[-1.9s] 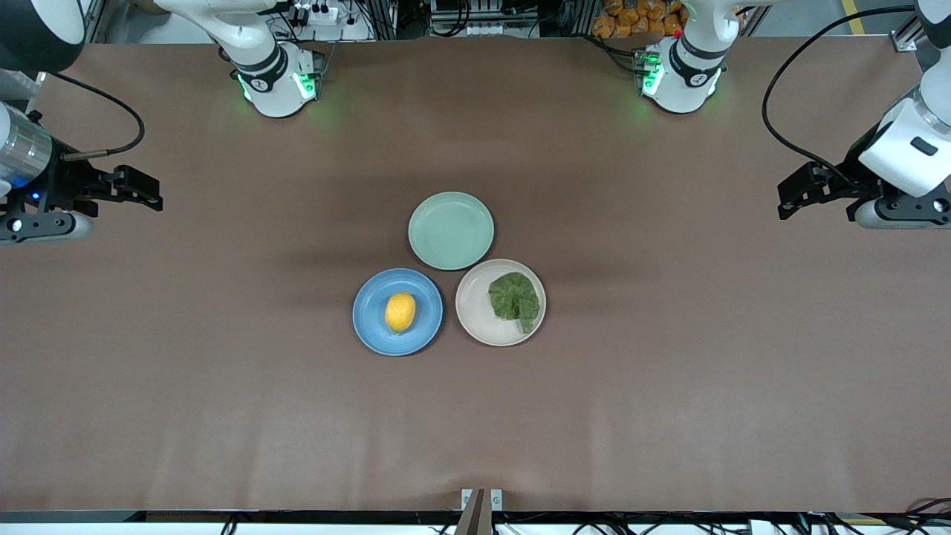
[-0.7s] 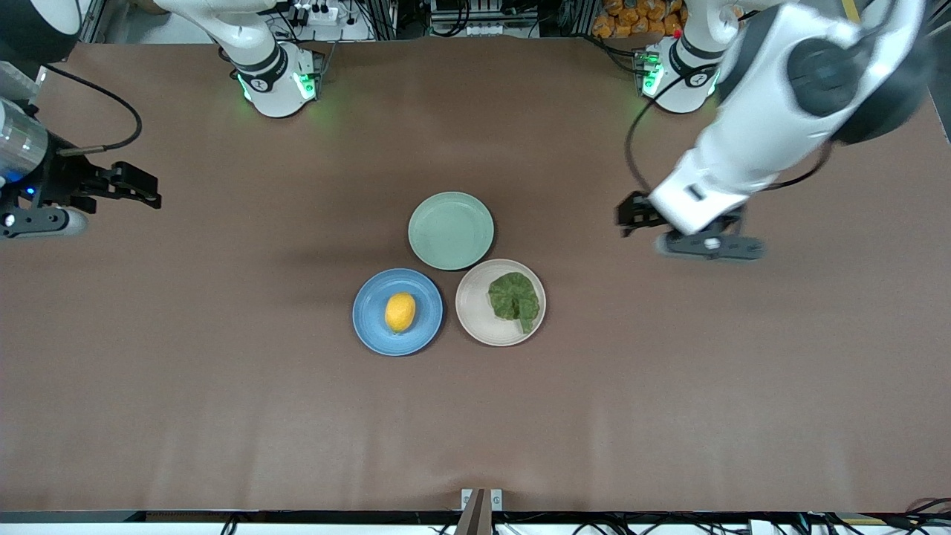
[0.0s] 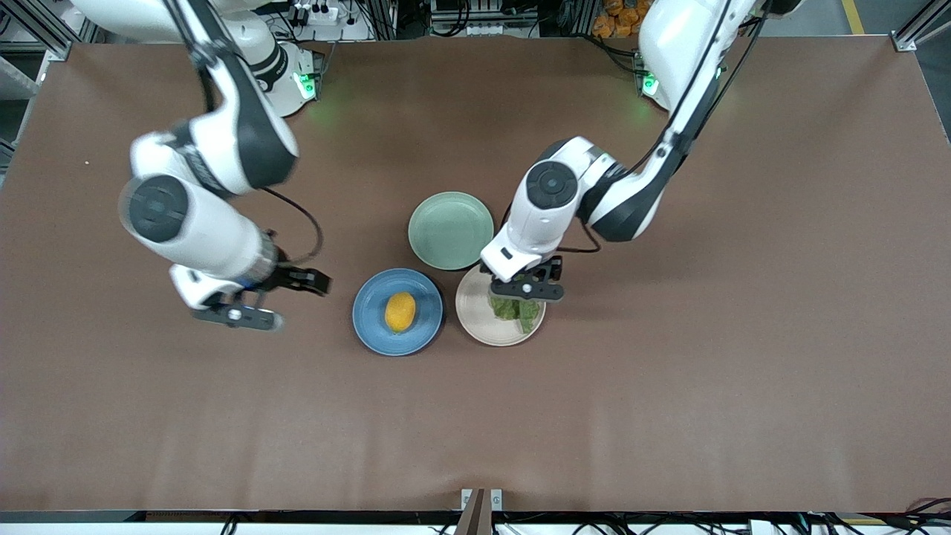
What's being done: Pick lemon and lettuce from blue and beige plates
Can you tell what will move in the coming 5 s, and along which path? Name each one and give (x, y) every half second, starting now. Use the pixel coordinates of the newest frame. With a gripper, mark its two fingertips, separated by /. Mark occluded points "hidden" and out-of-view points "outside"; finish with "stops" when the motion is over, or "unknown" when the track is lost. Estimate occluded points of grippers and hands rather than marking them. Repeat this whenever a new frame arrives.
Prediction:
yellow lemon: (400, 312) (400, 312) (400, 312) (400, 312) (381, 310) (305, 312) (250, 317) stops
green lettuce leaf: (514, 300) (514, 300) (514, 300) (514, 300) (522, 298) hidden hidden (667, 330) stops
robot's left gripper: (496, 276)/(538, 280) (496, 291)/(533, 291) (497, 291)/(529, 290) (502, 293)/(516, 293) (510, 289)/(511, 289) (578, 302)/(579, 302) (646, 312)/(647, 312) (666, 320)/(669, 319) (671, 331)/(705, 321) (721, 295)/(779, 286) (740, 264)/(805, 267)
robot's right gripper: (270, 282)/(317, 289) (361, 290)/(402, 299) (378, 300)/(415, 310) (381, 304)/(416, 313) (375, 309)/(400, 316) (290, 310)/(319, 312) (222, 322)/(249, 321) (230, 319)/(256, 317) (221, 316)/(259, 313) (166, 297)/(213, 293) (96, 239)/(156, 234)

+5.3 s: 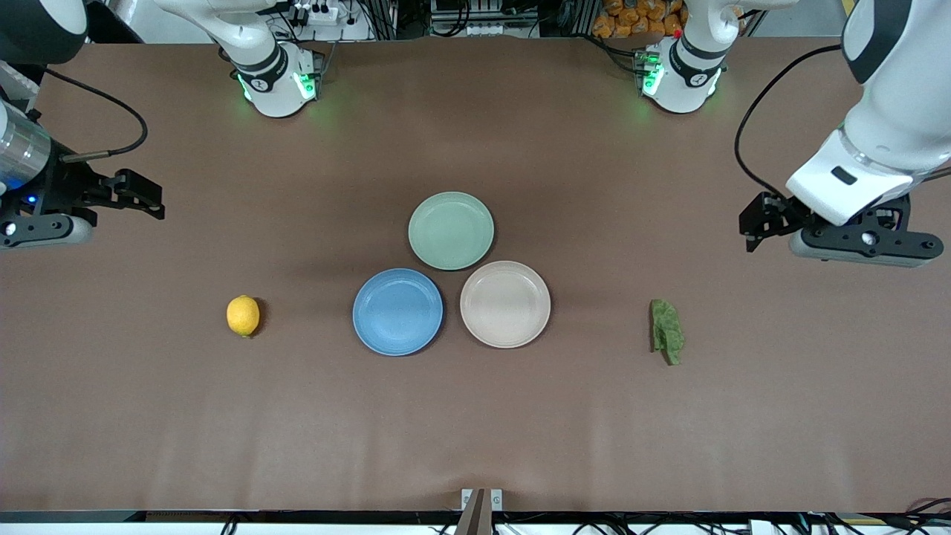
robot's left gripper: (751, 248)/(819, 255) (771, 223)/(838, 231) (775, 218)/(842, 226) (773, 218)/(840, 225) (773, 216)/(839, 224) (778, 217)/(844, 223) (787, 217)/(855, 223) (791, 213)/(859, 219) (777, 198)/(840, 205) (774, 199)/(836, 206) (784, 201)/(847, 206)

